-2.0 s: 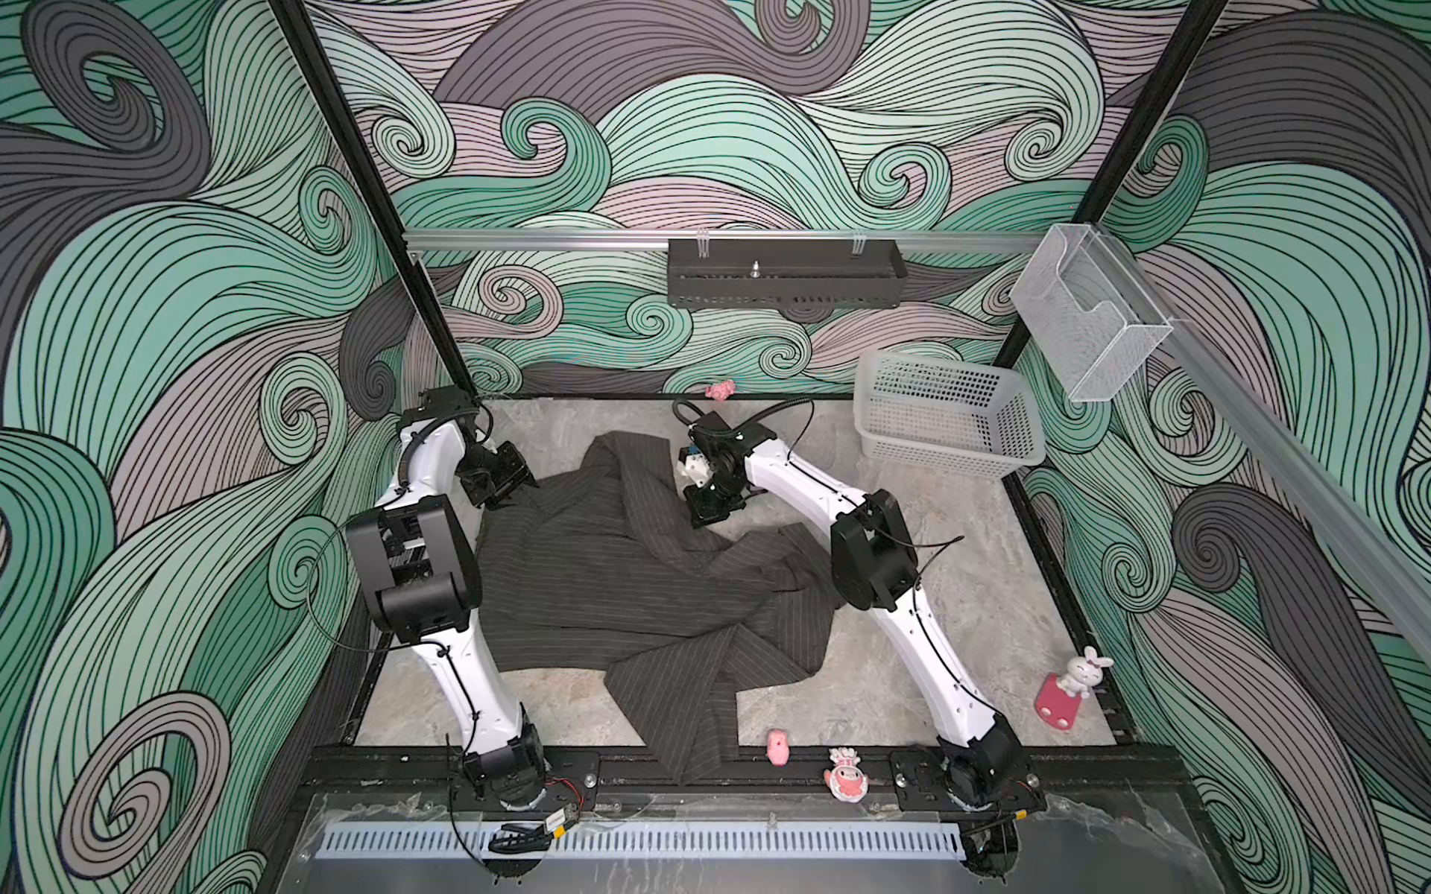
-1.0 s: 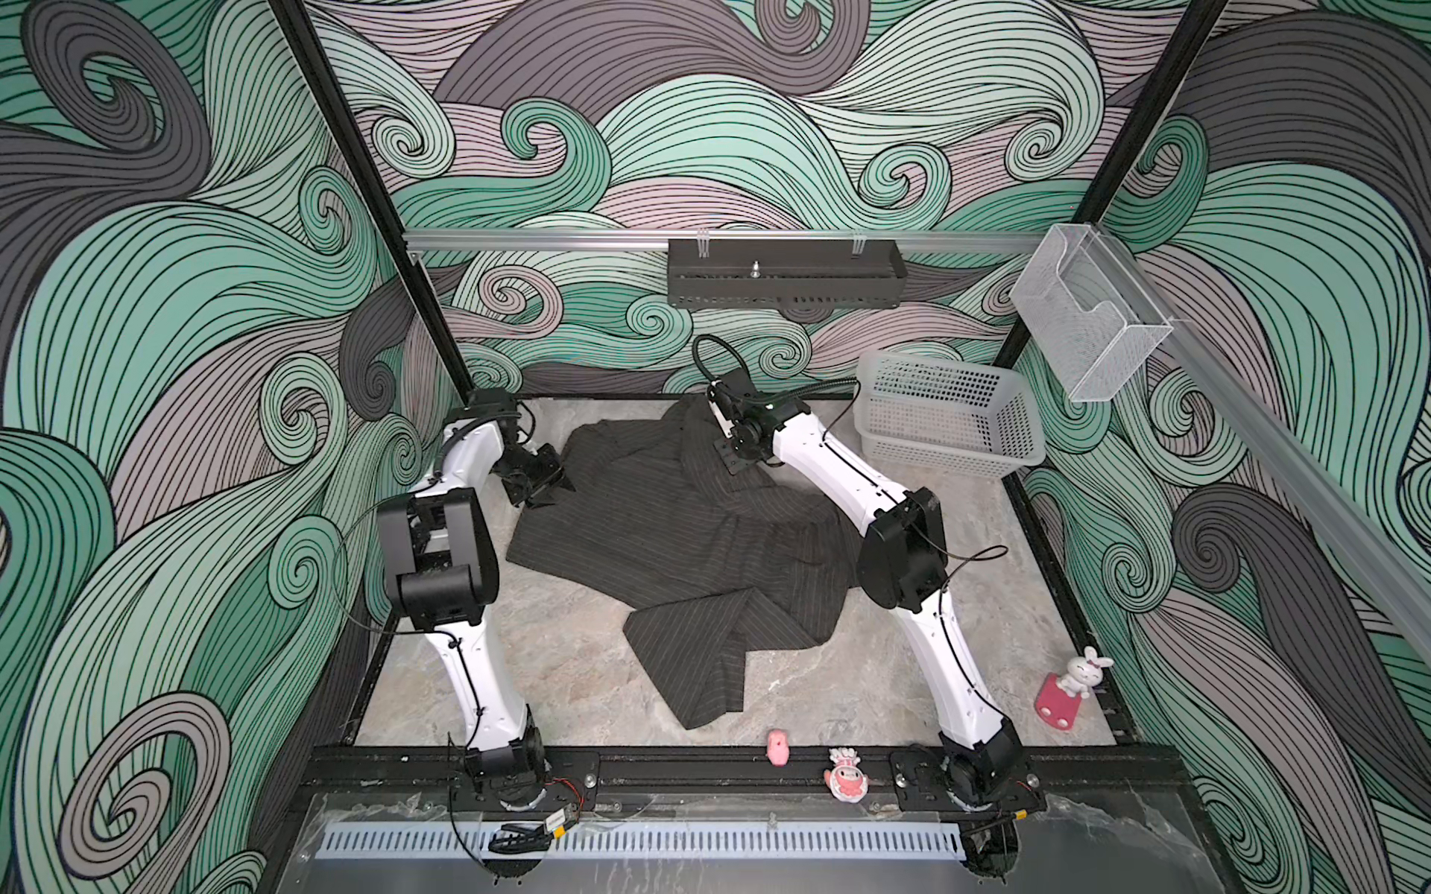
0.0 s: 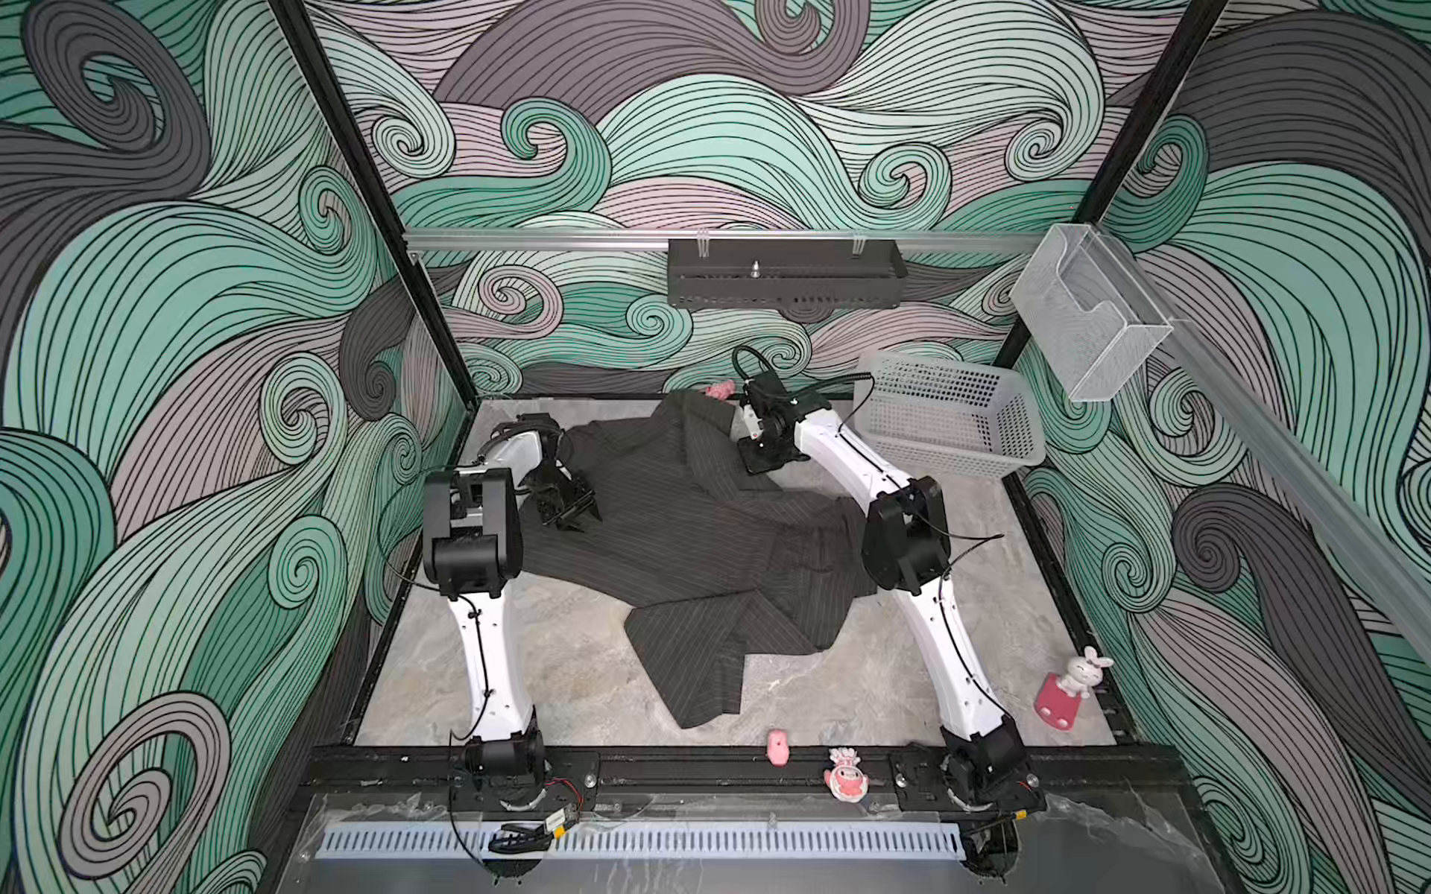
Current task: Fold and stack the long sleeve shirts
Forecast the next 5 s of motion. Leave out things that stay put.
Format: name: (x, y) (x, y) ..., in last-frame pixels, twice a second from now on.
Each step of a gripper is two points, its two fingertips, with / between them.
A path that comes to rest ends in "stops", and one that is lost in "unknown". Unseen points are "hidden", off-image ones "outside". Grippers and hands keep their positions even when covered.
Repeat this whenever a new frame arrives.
dark pinstriped long sleeve shirt: (691, 539) (688, 539) (681, 539) (675, 542) (669, 550) stops
left gripper: (599, 516)/(577, 532) (595, 519)/(570, 534) (581, 527)/(557, 540) (566, 533)/(543, 547) (569, 505)/(543, 523) (573, 504)/(547, 524) (579, 528)/(554, 546) (566, 501)/(539, 523) (570, 489)/(541, 505) stops
right gripper: (747, 474)/(767, 467) (751, 466)/(771, 460) (765, 445)/(782, 440) (778, 431)/(796, 429) (777, 442)/(798, 441) (785, 484)/(812, 483) (802, 552)/(839, 550) (798, 519)/(838, 516) (778, 566)/(816, 559) stops

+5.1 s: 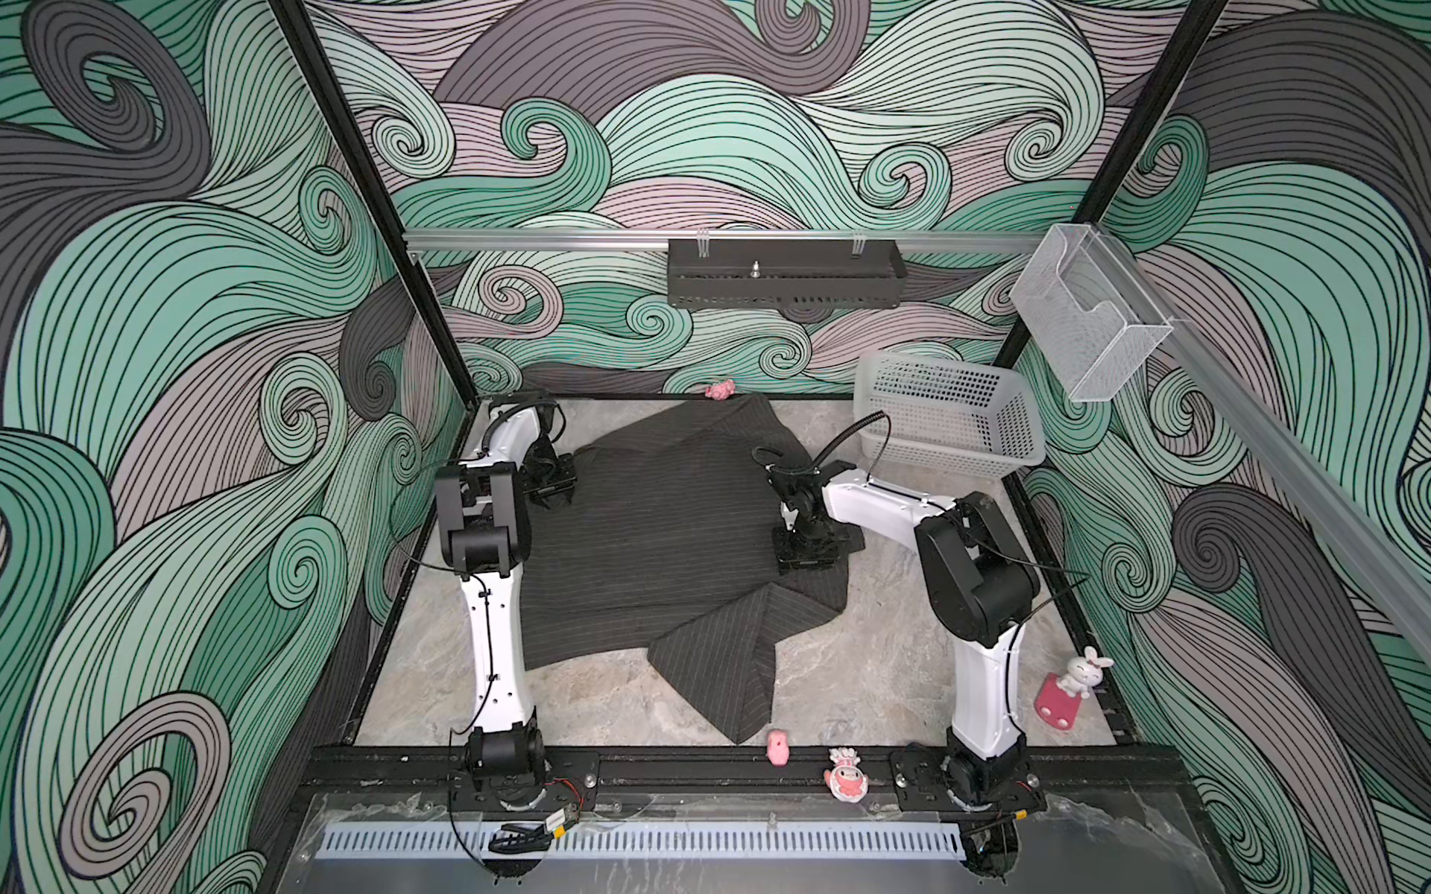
dark pinstriped long sleeve shirt: (669, 552) (669, 552) (669, 552) (669, 552) (669, 552) (669, 552) (669, 552) (669, 551) (670, 549) (671, 543) (671, 516)
left gripper: (572, 496)/(548, 505) (577, 485)/(557, 498) (574, 470)/(555, 487) (577, 483)/(559, 498) (575, 477)/(556, 492) (572, 469)/(552, 484) (569, 460)/(549, 476) (567, 473)/(545, 489) (565, 494)/(542, 510) (565, 507)/(540, 523) (570, 478)/(543, 495)
right gripper: (780, 570)/(821, 563) (780, 570)/(821, 563) (780, 570)/(821, 563) (780, 570)/(821, 563) (780, 570)/(821, 563) (780, 570)/(821, 563) (780, 570)/(821, 563) (787, 562)/(827, 558) (795, 552)/(837, 550) (802, 540)/(844, 541) (790, 529)/(830, 531)

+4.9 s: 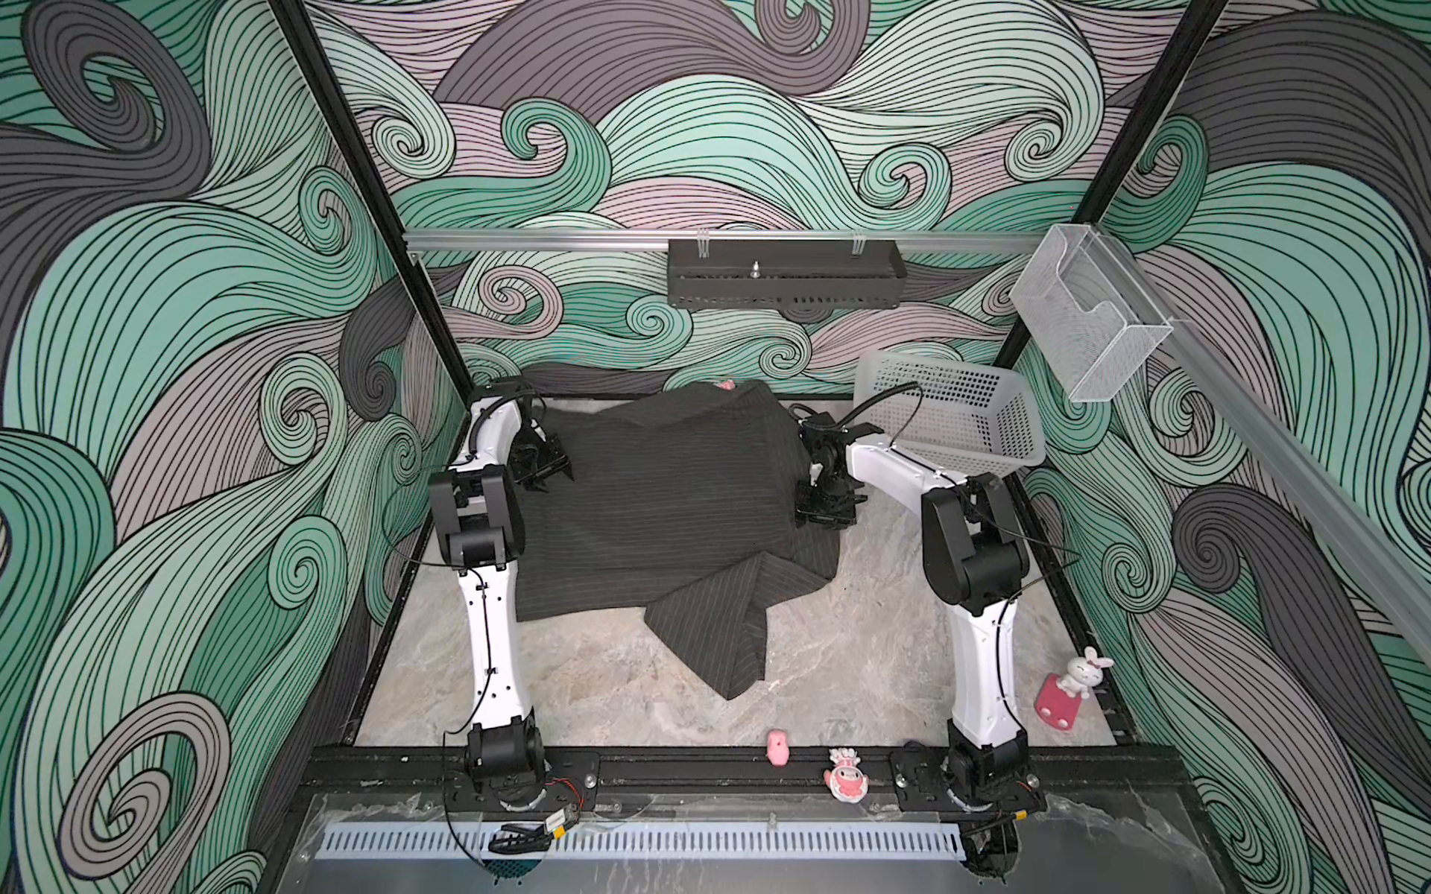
left gripper: (572, 476)/(545, 492) (555, 492)/(523, 514) (550, 516)/(519, 539) (550, 519)/(519, 541) (548, 521)/(517, 543) (543, 521)/(512, 543) (537, 548)/(505, 577) (530, 576)/(499, 612) (529, 583)/(501, 624) (521, 596)/(500, 640) (513, 608)/(492, 654)
right gripper: (798, 523)/(838, 527) (738, 565)/(774, 557) (740, 615)/(774, 612) (733, 636)/(767, 629) (704, 668)/(736, 659) (652, 708)/(681, 699) (704, 668)/(733, 667) (765, 630)/(796, 637) (809, 620)/(841, 631) stops

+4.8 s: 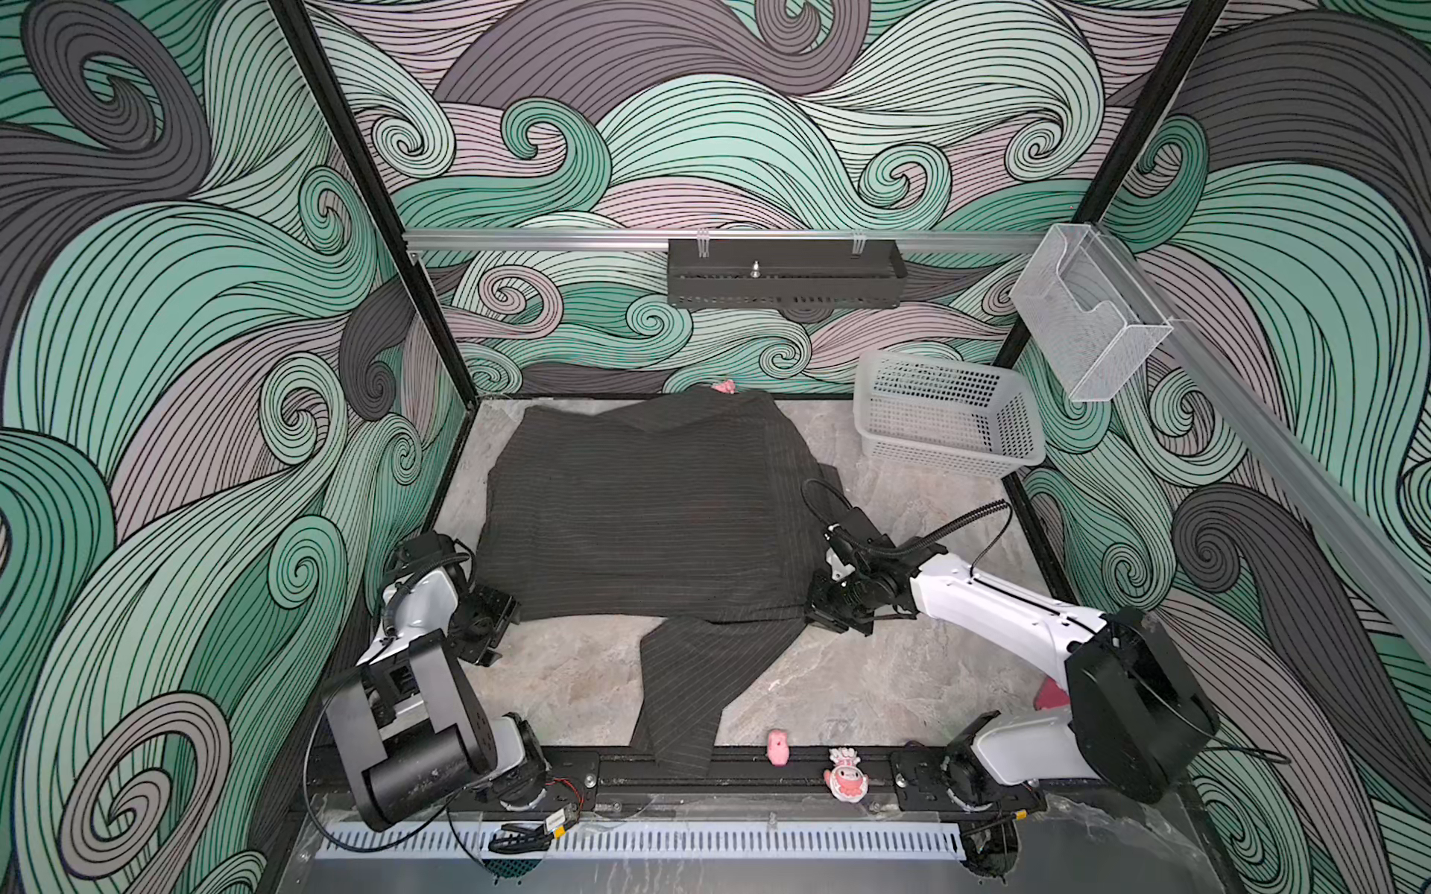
left gripper: (516, 608)/(492, 655) (508, 608)/(492, 653) (508, 599)/(492, 639) (505, 570)/(490, 610) (517, 578)/(496, 621) (520, 585)/(500, 624) (507, 573)/(491, 608) (502, 541)/(485, 575) (510, 519)/(491, 548) (517, 500)/(495, 530) (525, 496)/(501, 533)
right gripper: (809, 619)/(841, 630) (807, 615)/(838, 628) (809, 610)/(841, 626) (805, 599)/(836, 615) (807, 589)/(838, 605) (807, 588)/(838, 604) (809, 581)/(839, 598) (808, 554)/(836, 572) (799, 521)/(825, 537) (791, 498)/(818, 514) (780, 506)/(811, 523)

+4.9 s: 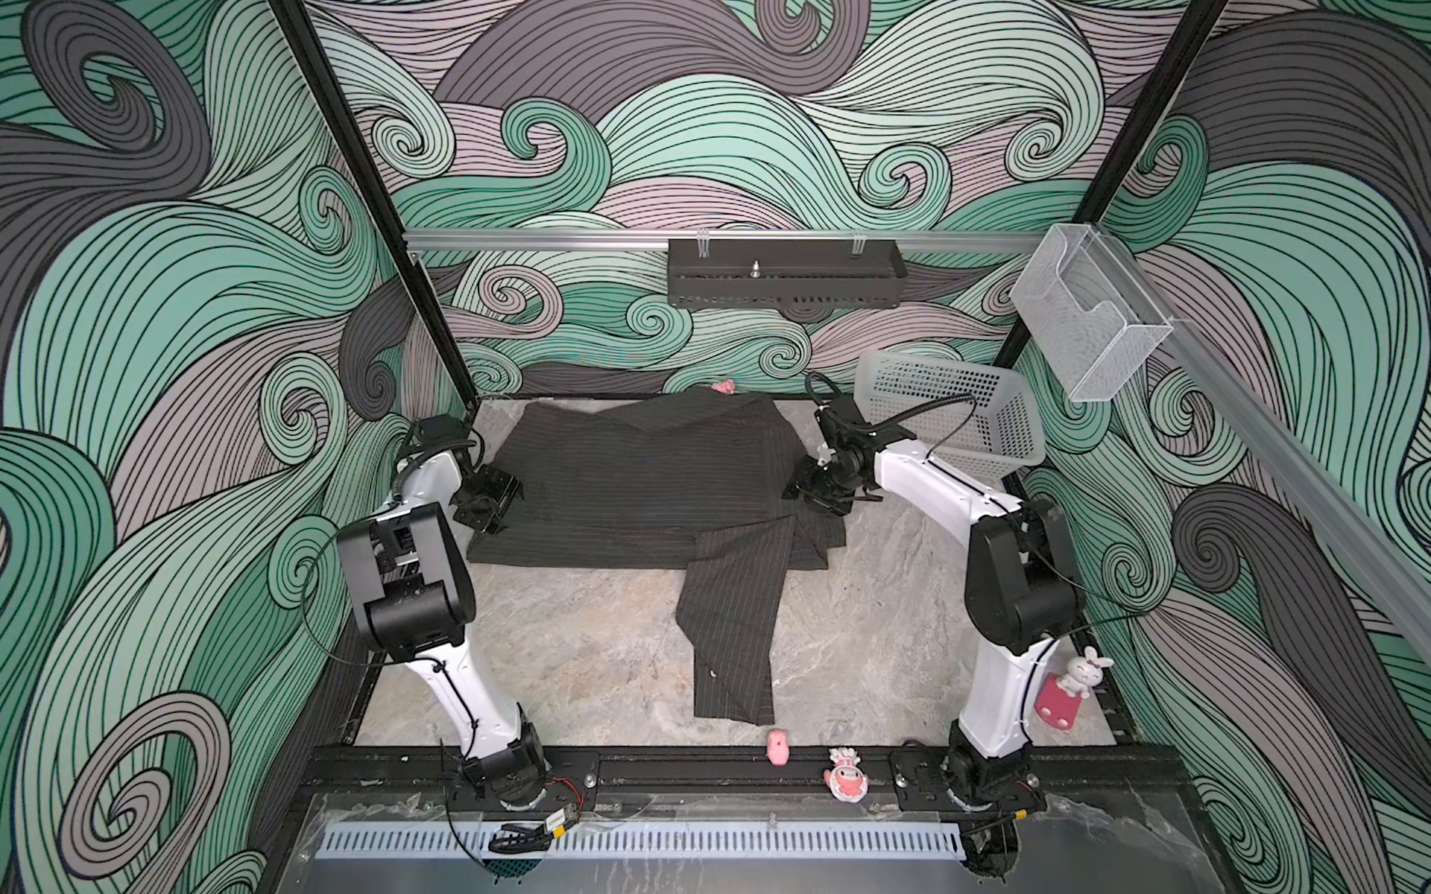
dark pinstriped long sleeve shirt: (666, 505) (665, 506) (664, 507) (662, 506) (662, 505) (662, 505) (662, 505) (662, 505) (658, 493) (653, 484) (651, 480)
left gripper: (521, 489)/(496, 527) (542, 522)/(518, 557) (564, 554)/(539, 586) (613, 611)/(586, 639) (651, 631)/(622, 652) (674, 631)/(648, 648) (668, 634)/(643, 650) (656, 631)/(631, 647) (596, 537)/(578, 553) (567, 453)/(551, 474) (573, 406)/(557, 428)
right gripper: (785, 492)/(816, 510) (760, 565)/(792, 577) (736, 638)/(767, 644) (706, 642)/(739, 648) (711, 636)/(742, 641) (716, 632)/(748, 639) (721, 627)/(753, 634) (724, 619)/(755, 629) (751, 551)/(777, 564) (786, 520)/(813, 540) (780, 517)/(808, 537)

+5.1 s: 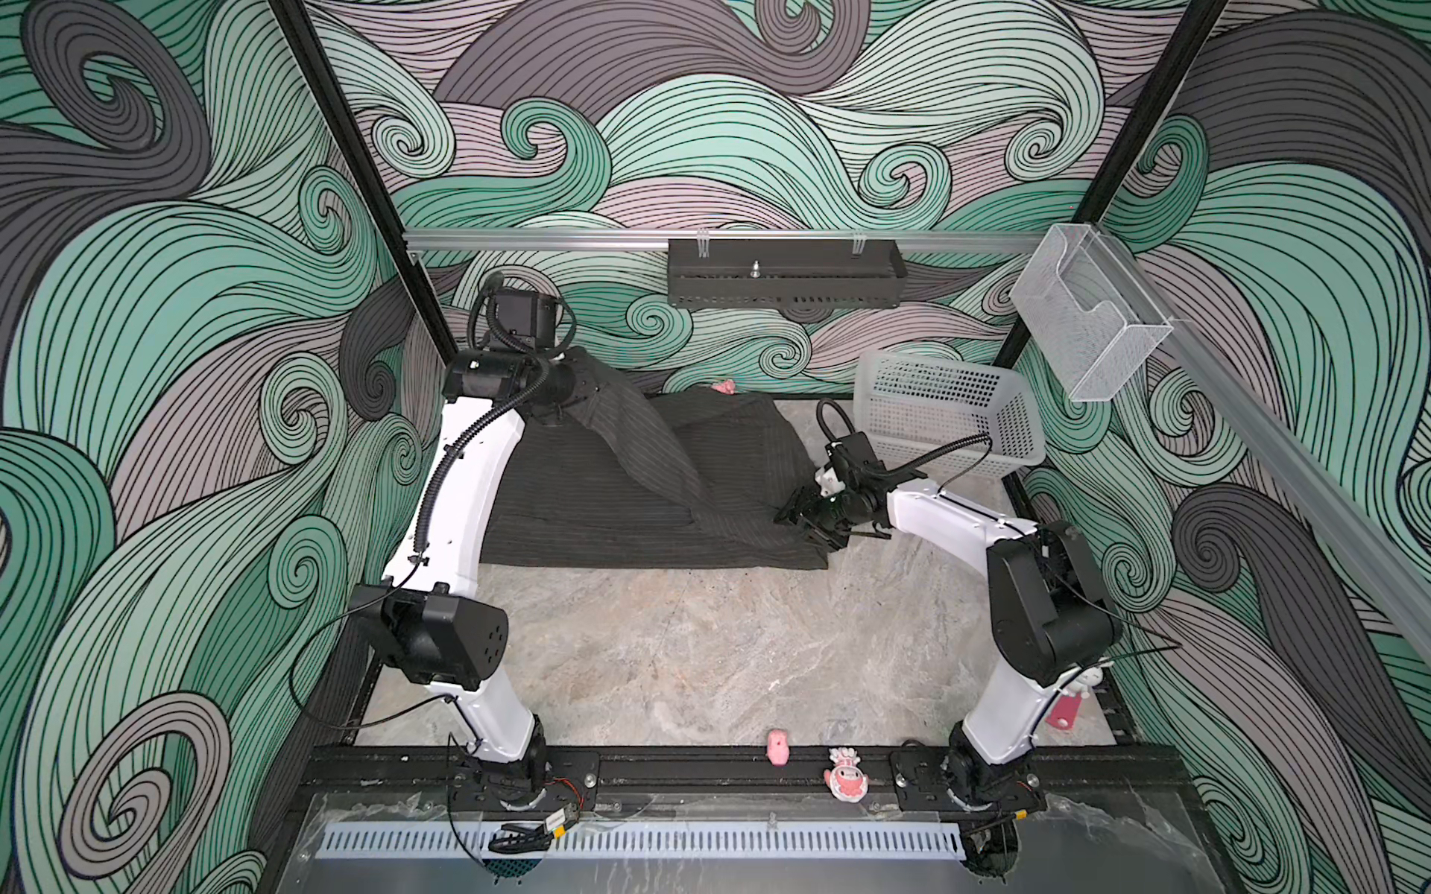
dark pinstriped long sleeve shirt: (651, 478) (653, 485) (655, 485) (658, 485) (660, 487) (661, 487) (666, 489) (669, 492) (682, 534) (682, 561) (682, 561)
left gripper: (575, 393)/(559, 416) (537, 456)/(516, 481) (525, 481)/(508, 507) (508, 494)/(492, 520) (512, 489)/(497, 516) (518, 486)/(502, 513) (519, 479)/(491, 509) (590, 523)/(568, 540) (587, 574)/(566, 592) (568, 505)/(537, 529) (537, 465)/(512, 485)
right gripper: (778, 516)/(807, 536) (798, 541)/(825, 554) (807, 543)/(834, 557) (810, 543)/(837, 557) (814, 543)/(841, 559) (814, 543)/(841, 559) (810, 534)/(842, 553) (761, 528)/(800, 535) (779, 572)/(819, 574) (788, 531)/(832, 534) (798, 489)/(838, 501)

